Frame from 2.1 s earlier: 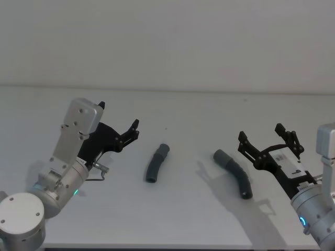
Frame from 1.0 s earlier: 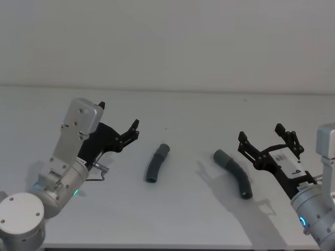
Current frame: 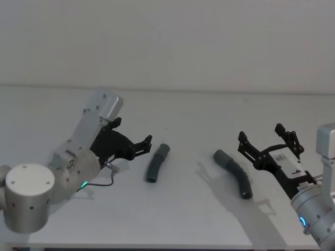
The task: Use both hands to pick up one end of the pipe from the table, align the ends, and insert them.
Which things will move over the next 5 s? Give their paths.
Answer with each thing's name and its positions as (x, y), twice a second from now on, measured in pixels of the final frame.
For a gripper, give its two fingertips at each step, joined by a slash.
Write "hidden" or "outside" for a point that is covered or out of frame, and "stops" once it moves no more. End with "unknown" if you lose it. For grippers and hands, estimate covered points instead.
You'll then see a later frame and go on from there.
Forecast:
robot's left gripper: (120, 118)/(149, 136) (131, 122)/(158, 139) (137, 127)/(163, 145) (143, 130)/(169, 147) (146, 136)/(172, 152) (146, 138)/(171, 155) (146, 141)/(171, 157) (148, 144)/(169, 157) (153, 148)/(163, 154) stops
robot's right gripper: (243, 137)/(278, 128) (243, 137)/(278, 128) (243, 136)/(278, 128) (243, 136)/(278, 128) (243, 137)/(278, 128) (243, 136)/(278, 128) (243, 136)/(278, 128) (243, 137)/(278, 128) (243, 137)/(278, 128) (243, 137)/(278, 128) (236, 140)/(270, 129)

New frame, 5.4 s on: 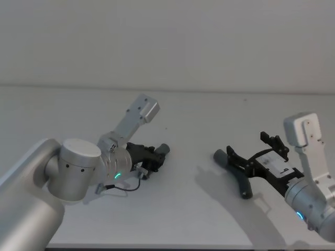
robot's right gripper: (231, 150)/(263, 136) (233, 160)/(263, 144) (235, 166)/(263, 149) (230, 174)/(257, 157) (226, 177)/(252, 162) (221, 180)/(248, 165) (219, 181)/(246, 167) (219, 182)/(246, 168) (223, 179)/(243, 169) (230, 176)/(238, 172) (230, 176)/(237, 172)

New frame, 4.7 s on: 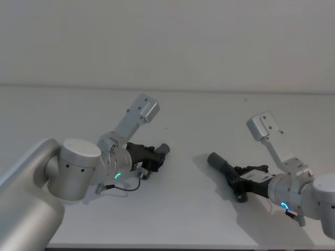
gray hose with white connector: (155, 159) (155, 159) (164, 150) (168, 140) (168, 139) (168, 145) (167, 151) (167, 155) (167, 158) stops
gray hose with wide cuff: (229, 175) (229, 175) (232, 162) (243, 149) (253, 149) (254, 156) (248, 163) (243, 169) (238, 175) (236, 173) (236, 170)
robot's left gripper: (154, 149)/(162, 154) (154, 149)/(162, 154) (163, 141)/(172, 147) (170, 127)/(177, 134) (170, 127)/(177, 135) (170, 133)/(176, 143) (170, 140)/(175, 150) (172, 144)/(176, 155) (172, 147)/(175, 158) (170, 149)/(173, 160) (170, 150)/(173, 161)
robot's right gripper: (230, 176)/(237, 172) (230, 176)/(237, 173) (230, 167)/(238, 163) (241, 148)/(248, 142) (257, 151)/(263, 144) (258, 159)/(262, 151) (251, 163)/(254, 154) (243, 173)/(245, 164) (238, 177)/(241, 168) (237, 176)/(239, 167) (237, 174)/(239, 165)

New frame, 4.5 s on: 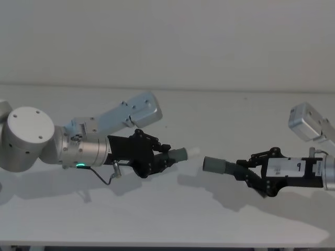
gray hose with white connector: (166, 158) (166, 159) (166, 159) (166, 160) (164, 161) (164, 161) (165, 161) (167, 162) (171, 163) (173, 163) (173, 163)
gray hose with wide cuff: (236, 173) (236, 170) (236, 168) (236, 167) (236, 168) (236, 169) (235, 169) (234, 168) (234, 166) (234, 163) (233, 163)
robot's left gripper: (170, 149)/(173, 160) (170, 150)/(173, 161) (170, 151)/(173, 162) (170, 151)/(173, 162) (169, 151)/(172, 162) (169, 150)/(172, 161) (170, 150)/(173, 162) (172, 151)/(175, 162) (175, 152)/(178, 163) (177, 153)/(180, 164) (178, 152)/(181, 164)
robot's right gripper: (237, 176)/(239, 167) (237, 174)/(239, 165) (237, 172)/(239, 164) (237, 171)/(240, 162) (237, 171)/(240, 162) (237, 171)/(239, 162) (236, 171)/(239, 162) (236, 171)/(238, 162) (235, 168)/(238, 160) (235, 163)/(238, 155) (232, 164)/(235, 156)

